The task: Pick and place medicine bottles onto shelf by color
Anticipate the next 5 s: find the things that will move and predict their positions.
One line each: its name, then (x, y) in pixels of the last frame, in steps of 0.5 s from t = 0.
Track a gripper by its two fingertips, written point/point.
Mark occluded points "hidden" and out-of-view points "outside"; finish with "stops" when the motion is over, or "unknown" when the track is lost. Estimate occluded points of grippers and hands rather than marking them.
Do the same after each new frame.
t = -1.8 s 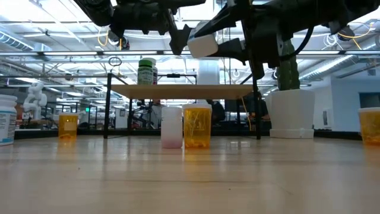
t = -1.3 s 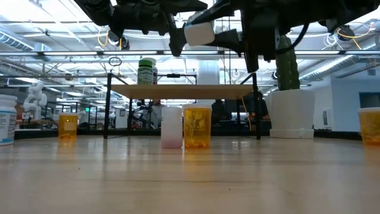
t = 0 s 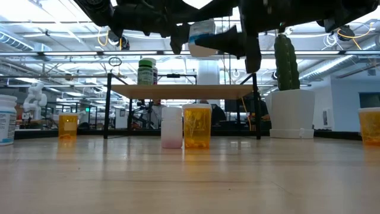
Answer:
white bottle with blue label: (202, 36) (183, 46) (164, 55) (145, 64) (144, 67) (142, 70) (141, 72) stops
robot's left gripper: (210, 30)/(209, 18) (194, 40)/(196, 33) (162, 54)/(165, 53) (152, 56)/(155, 55) (146, 58)/(148, 58) (145, 61)/(147, 61) (142, 64)/(145, 65) (136, 53)/(139, 54) (129, 55)/(133, 57) (129, 55)/(133, 56) (140, 34)/(138, 29)
robot's right gripper: (198, 42)/(196, 20) (205, 35)/(205, 34) (237, 28)/(237, 34) (239, 34)/(239, 40) (239, 33)/(239, 39) (239, 33)/(239, 38) (230, 39)/(232, 45) (183, 34)/(186, 40) (150, 41)/(151, 42) (154, 49)/(154, 50) (200, 40)/(200, 41)

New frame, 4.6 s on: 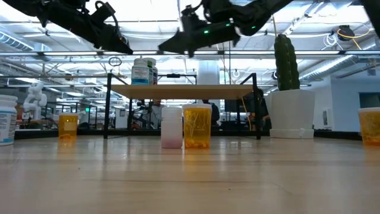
white bottle with blue label: (4, 120) (4, 120) (4, 120) (4, 120) (4, 120) (4, 120) (4, 120) (17, 120) (47, 112) (102, 90) (155, 85)
robot's left gripper: (128, 53)/(133, 54) (146, 27)/(144, 20) (143, 41)/(135, 33) (63, 55)/(53, 49) (36, 78)/outside (26, 90)/outside (22, 103)/outside (19, 108)/outside (57, 105)/(44, 107) (109, 74)/(108, 69) (153, 75)/(153, 70)
robot's right gripper: (162, 47)/(162, 48) (209, 42)/(209, 42) (243, 48)/(240, 50) (245, 46)/(236, 51) (244, 54)/(235, 59) (241, 64)/(232, 69) (240, 61)/(231, 67) (240, 61)/(231, 66) (241, 61)/(231, 66) (234, 47)/(226, 55) (204, 31)/(198, 43)

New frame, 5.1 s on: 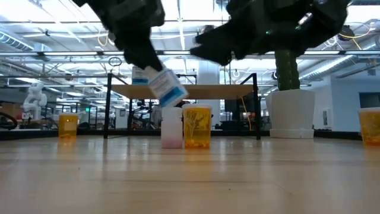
white bottle with blue label: (166, 84) (182, 67) (191, 50) (209, 22) (212, 19) (208, 25) (197, 39) (193, 53) (193, 61) (193, 63) (191, 66)
robot's left gripper: (161, 75)/(162, 70) (180, 54)/(183, 46) (180, 53)/(183, 45) (199, 34)/(203, 21) (206, 26)/(208, 14) (211, 27)/(213, 19) (203, 35)/(205, 30) (193, 66)/(195, 63) (194, 65)/(195, 62) (193, 67)/(194, 64) (189, 56)/(193, 49)
robot's right gripper: (194, 43)/(190, 55) (181, 69)/(185, 75) (183, 55)/(182, 63) (205, 23)/(200, 32) (202, 27)/(199, 35) (203, 28)/(199, 35) (202, 71)/(200, 79) (208, 27)/(206, 40) (187, 41)/(188, 51) (189, 46)/(189, 51) (190, 43)/(190, 48)

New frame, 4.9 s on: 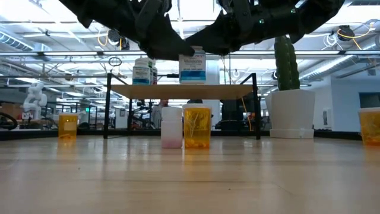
white bottle with blue label: (192, 65) (184, 69) (176, 73) (170, 76) (169, 77) stops
robot's left gripper: (191, 58)/(195, 52) (160, 70)/(166, 65) (136, 73)/(143, 75) (114, 81)/(119, 81) (113, 82)/(118, 82) (113, 81)/(118, 82) (47, 63)/(25, 43) outside outside outside outside
robot's right gripper: (189, 43)/(189, 48) (186, 26)/(189, 28) (175, 49)/(178, 50) (165, 69)/(168, 71) (165, 72)/(169, 74) (168, 63)/(172, 65) (188, 54)/(188, 58) (211, 59)/(205, 63) (210, 50)/(205, 55) (210, 50)/(204, 54) (209, 43)/(203, 48)

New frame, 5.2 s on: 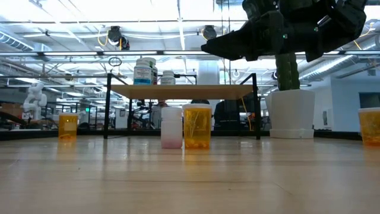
white bottle with blue label: hidden hidden hidden hidden (105, 68) (145, 50) (147, 49) (146, 48) (157, 44) (173, 37) (169, 37)
robot's left gripper: outside outside outside (24, 112)/outside (151, 64)/(132, 49) (174, 51)/(158, 30) (172, 49)/(154, 25) (168, 52)/(149, 27) (188, 38)/(173, 16) (192, 39)/(182, 15) (188, 42)/(177, 17)
robot's right gripper: (209, 44)/(204, 49) (209, 45)/(203, 48) (209, 44)/(203, 48) (206, 27)/(194, 31) (195, 36)/(179, 23) (182, 24)/(168, 18) (188, 25)/(170, 18) (191, 47)/(179, 38) (233, 36)/(219, 29) (202, 30)/(188, 18) (186, 27)/(174, 17)

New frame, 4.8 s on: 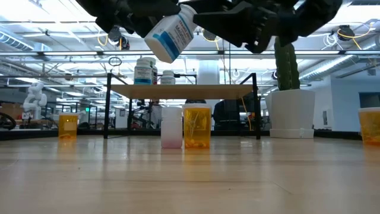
white bottle with blue label: (172, 34) (164, 41) (170, 41) (176, 41) (181, 40) (176, 61) (171, 73) (172, 75) (174, 76) (174, 76) (166, 76)
robot's left gripper: (192, 37)/(181, 13) (186, 45)/(175, 20) (187, 49)/(179, 24) (184, 71)/(177, 45) (134, 87)/(140, 85) (129, 86)/(134, 83) (128, 86)/(131, 86) (123, 88)/(126, 88) (106, 80)/(115, 86) (84, 67)/(95, 73) (83, 64)/(95, 67)
robot's right gripper: (195, 19)/(180, 9) (186, 31)/(174, 23) (186, 37)/(178, 32) (193, 47)/(184, 46) (185, 33)/(185, 30) (176, 60)/(176, 58) (174, 64)/(175, 64) (172, 67)/(174, 66) (191, 62)/(191, 63) (184, 80)/(185, 78) (175, 70)/(176, 69)

